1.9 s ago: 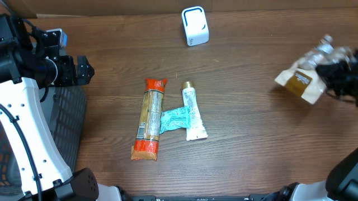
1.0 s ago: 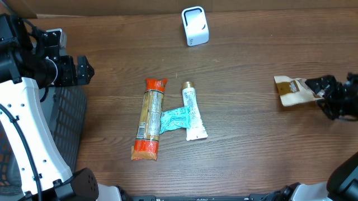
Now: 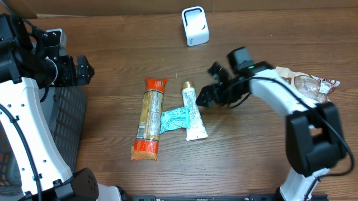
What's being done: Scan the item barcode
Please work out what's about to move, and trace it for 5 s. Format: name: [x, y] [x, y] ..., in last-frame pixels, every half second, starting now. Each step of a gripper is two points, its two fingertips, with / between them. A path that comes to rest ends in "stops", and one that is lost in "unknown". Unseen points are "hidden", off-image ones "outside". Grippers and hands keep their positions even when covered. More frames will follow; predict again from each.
white tube with gold cap: [194, 112] [190, 113] [190, 113] [194, 112] [199, 111] [203, 110] [208, 108] [201, 111] [205, 110] [204, 96] [205, 72]
teal wipes packet: [175, 119] [173, 120] [172, 121] [176, 120] [180, 120] [185, 119] [186, 119] [179, 119] stops
right gripper: [197, 100]/[201, 105] [183, 115]/[189, 115] [184, 116]/[189, 116] [188, 114]/[192, 114] [192, 112]/[196, 112] [196, 109]/[200, 111] [208, 104]/[211, 106] [198, 115]/[202, 115] [201, 116]/[205, 116] [200, 105]/[203, 106] [200, 84]/[204, 87]

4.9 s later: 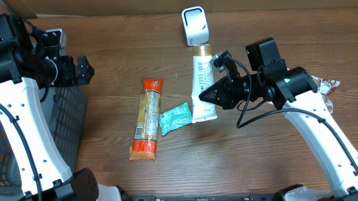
white tube with gold cap: [204, 85] [209, 21] [204, 6] [209, 5] [212, 4] [211, 5] [210, 11] [210, 20] [243, 10] [282, 56] [299, 102]
right gripper: [199, 97]/[202, 99] [206, 35]/[208, 39] [206, 6]/[207, 9] [213, 4]/[213, 8] [219, 3]/[218, 7] [218, 3]/[218, 7] [217, 9]/[217, 12] [215, 20]/[214, 22] [242, 16]/[244, 20] [276, 61]/[280, 65] [291, 99]/[295, 104]

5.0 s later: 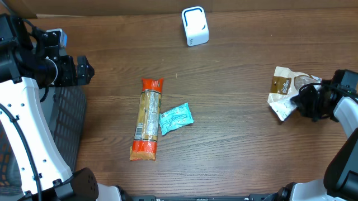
teal wipes packet: [176, 118] [176, 118] [176, 118] [176, 118] [176, 118] [173, 122] [180, 117] [196, 91] [209, 66] [215, 36] [210, 15]
right gripper: [291, 99]/[295, 104] [279, 77]/[287, 82] [218, 72]/[225, 78] [182, 100]/[187, 103] [178, 108]/[183, 110] [176, 118]/[180, 118] [185, 112]/[187, 113] [201, 87]/[204, 89] [213, 64]/[216, 67] [216, 35]/[218, 38] [209, 13]/[210, 16]

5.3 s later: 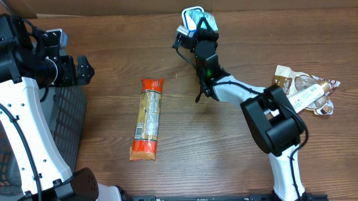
teal wipes packet: [202, 22] [201, 23] [206, 18] [218, 11] [284, 66] [266, 89] [259, 87] stops
orange-ended spaghetti pack: [147, 119] [147, 119] [147, 119] [147, 119] [147, 119] [147, 119] [147, 119] [147, 119] [147, 119] [166, 116] [189, 113]
right gripper: [203, 18]/[204, 21] [201, 18]/[202, 22] [208, 15]/[207, 18] [215, 11]/[218, 14] [291, 70]/[293, 74] [299, 87]/[307, 98] [272, 62]/[280, 69] [215, 84]/[223, 89] [158, 106]/[167, 109] [162, 111]/[173, 112] [181, 111]/[194, 111]

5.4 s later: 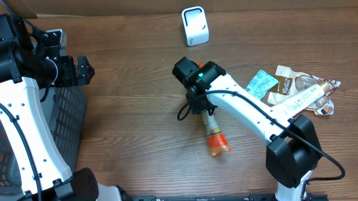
orange-ended spaghetti pack: [207, 109] [204, 116] [204, 116] [204, 116] [200, 118] [207, 87] [203, 60] [188, 37] [188, 17] [184, 15] [180, 22]
right gripper: [196, 111]/[210, 111] [184, 129]/[197, 123] [194, 106]/[202, 110] [193, 115]/[202, 113] [192, 117]/[199, 115] [201, 85]/[205, 87] [198, 65]/[202, 68] [185, 45]/[189, 48] [188, 17]/[190, 23] [185, 10]/[186, 16] [181, 16]/[183, 22]

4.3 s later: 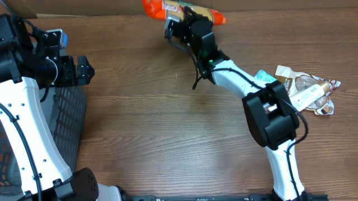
teal wipes packet: [259, 87] [259, 87] [259, 87] [259, 87] [259, 87] [259, 87] [229, 79] [215, 75] stops
orange-ended spaghetti pack: [185, 12] [182, 19] [181, 22] [195, 12] [235, 33] [279, 81] [263, 90] stops
right gripper: [186, 7]/[187, 14] [183, 13]/[185, 20] [181, 16]/[183, 22] [195, 16]/[198, 22] [231, 39]/[236, 43] [277, 76]/[283, 80] [278, 81]/[289, 89] [284, 75]/[294, 82] [275, 86]/[294, 86] [267, 97]/[295, 89] [260, 106]/[296, 93]

